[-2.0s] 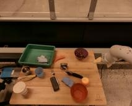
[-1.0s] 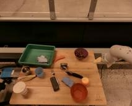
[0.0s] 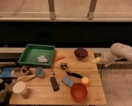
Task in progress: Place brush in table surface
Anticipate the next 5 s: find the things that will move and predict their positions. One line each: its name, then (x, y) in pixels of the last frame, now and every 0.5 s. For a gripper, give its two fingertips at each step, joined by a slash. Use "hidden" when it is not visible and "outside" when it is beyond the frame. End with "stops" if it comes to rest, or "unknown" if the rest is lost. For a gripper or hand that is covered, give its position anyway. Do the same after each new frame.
black-handled dish brush: (71, 72) (71, 72) (71, 72) (71, 72) (71, 72) (71, 72) (71, 72) (70, 72) (69, 73) (68, 73) (68, 73)
robot's right gripper: (94, 63)/(106, 65) (83, 68)/(95, 66) (69, 74)/(80, 67) (61, 74)/(71, 67) (61, 75)/(72, 67) (59, 74)/(69, 66) (62, 73)/(70, 67) (66, 72)/(69, 70) (66, 71)/(67, 71) (66, 72)/(66, 71) (65, 72)/(66, 71)

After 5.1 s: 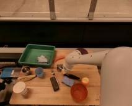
black-handled dish brush: (68, 73) (67, 74) (66, 74) (65, 74) (65, 74) (65, 74) (64, 74) (65, 72) (67, 69) (69, 65) (68, 64)
robot's right gripper: (65, 72)/(66, 71) (63, 74)/(67, 70) (59, 76)/(68, 68) (59, 76)/(67, 68) (58, 76)/(67, 68) (59, 76)/(67, 69) (61, 74)/(64, 71) (62, 73)/(63, 73) (64, 70)/(65, 69) (68, 65)/(68, 64) (70, 61)/(71, 61)

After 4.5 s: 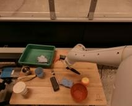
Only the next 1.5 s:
black-handled dish brush: (69, 65) (68, 64) (67, 62) (66, 61)
orange carrot-like object: (59, 58) (59, 58) (59, 58) (57, 56)
robot's right gripper: (68, 65)/(68, 64) (70, 61)/(71, 61) (71, 62)/(71, 61) (69, 66)/(70, 65)

